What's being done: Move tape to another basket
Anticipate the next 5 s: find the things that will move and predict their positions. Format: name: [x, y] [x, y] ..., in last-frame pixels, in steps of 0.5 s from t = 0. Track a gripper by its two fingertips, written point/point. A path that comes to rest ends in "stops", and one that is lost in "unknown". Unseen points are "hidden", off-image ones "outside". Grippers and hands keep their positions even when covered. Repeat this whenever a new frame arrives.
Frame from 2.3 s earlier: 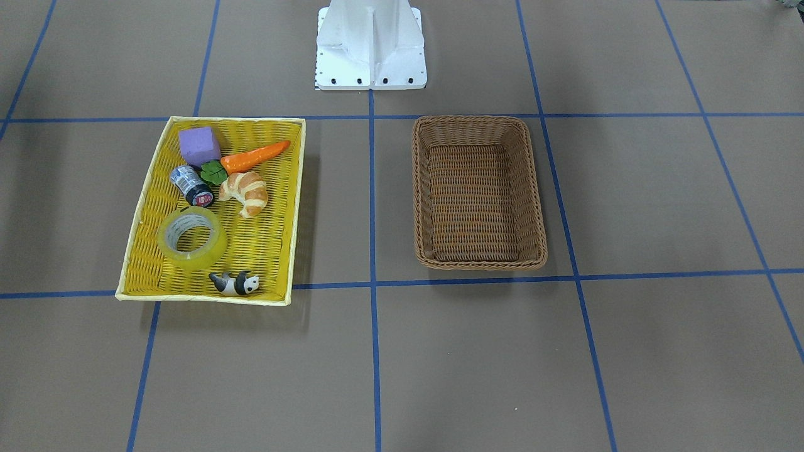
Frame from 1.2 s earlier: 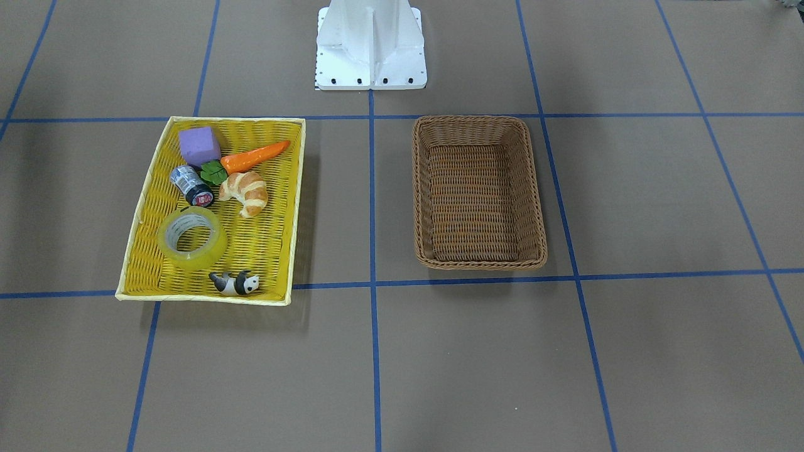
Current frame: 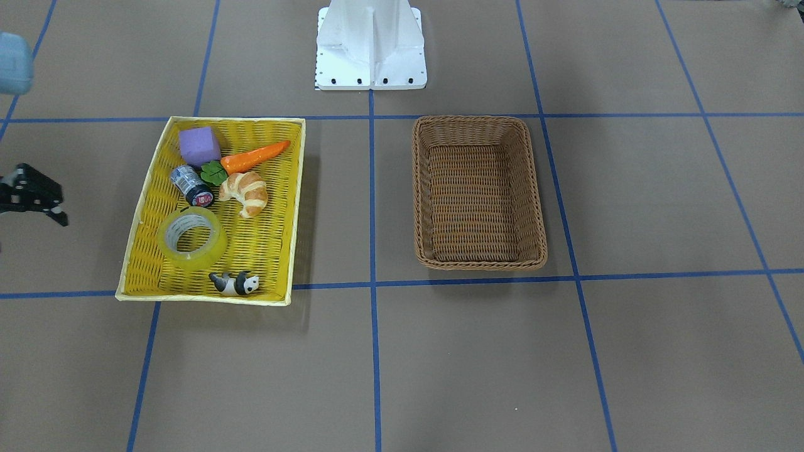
yellow tape roll: [192, 237] [192, 237] [192, 237] [193, 236] [197, 232] [200, 229] [220, 214] [257, 190] [294, 165] [335, 105] [351, 66]
robot's left gripper: outside outside outside outside outside outside outside outside outside/[781, 130] [684, 139]/[656, 105] [537, 83]/[523, 35]
robot's right gripper: [73, 222]/[11, 249] [156, 218]/[107, 247] [180, 225]/[136, 253] [187, 230]/[144, 258] [188, 234]/[149, 259] [179, 243]/[166, 252] [182, 231]/[171, 238] [223, 216]/[212, 222] [275, 184]/[265, 191] [326, 127]/[319, 136] [350, 83]/[345, 94]

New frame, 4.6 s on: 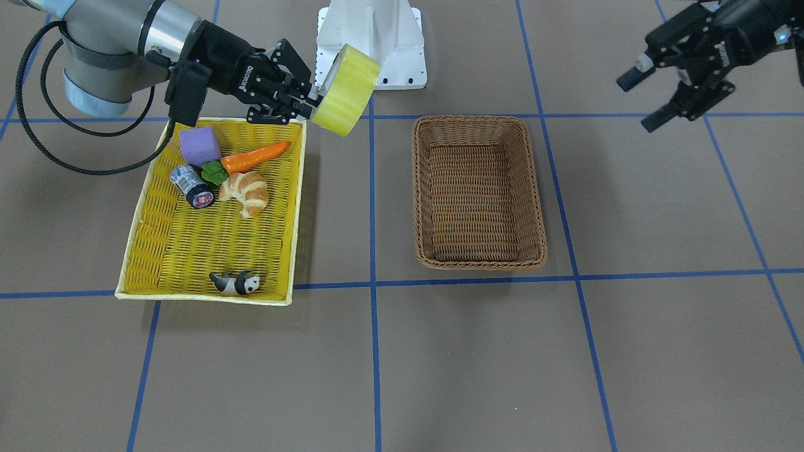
yellow tape roll: [344, 90] [354, 59] [363, 28] [370, 18] [375, 13] [378, 11] [381, 10] [397, 31] [423, 66] [459, 115] [494, 165]
robot's left gripper: [647, 128]/[623, 90] [514, 72]/[502, 22] [433, 31]/outside [404, 9]/outside [393, 2]/outside outside outside [399, 5]/outside [434, 88]/[430, 79] [471, 145]/[462, 140] [483, 162]/[473, 159]
robot's right gripper: [334, 114]/[327, 124] [352, 77]/[348, 88] [360, 43]/[356, 55] [365, 30]/[362, 41] [374, 23]/[371, 35] [379, 6]/[370, 38] outside/[361, 45] [313, 43]/[298, 86] [210, 132]/[182, 180] [110, 219]/[55, 259] [29, 249]/outside

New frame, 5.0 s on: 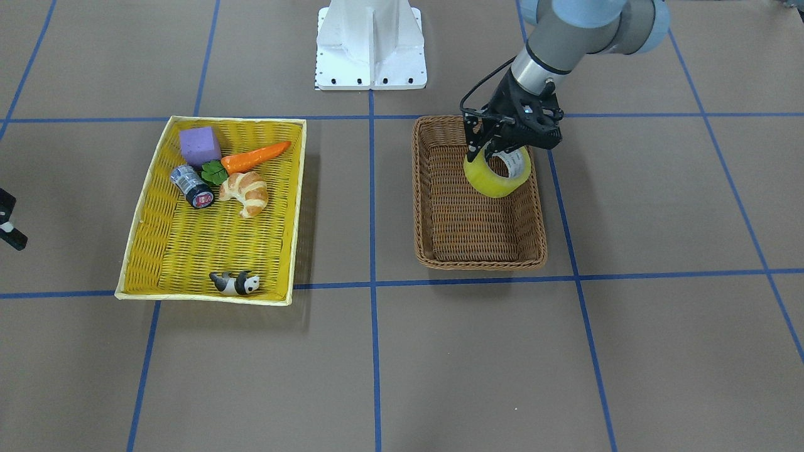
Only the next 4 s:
yellow tape roll: [498, 169] [487, 174] [477, 178] stops
robot's left gripper: [482, 162]/[472, 160] [482, 172]/[457, 169] [528, 162]/[481, 160] [677, 133]/[621, 132] outside/[775, 98] outside outside stops
robot's right gripper: [23, 249]/outside outside outside outside outside outside outside stops

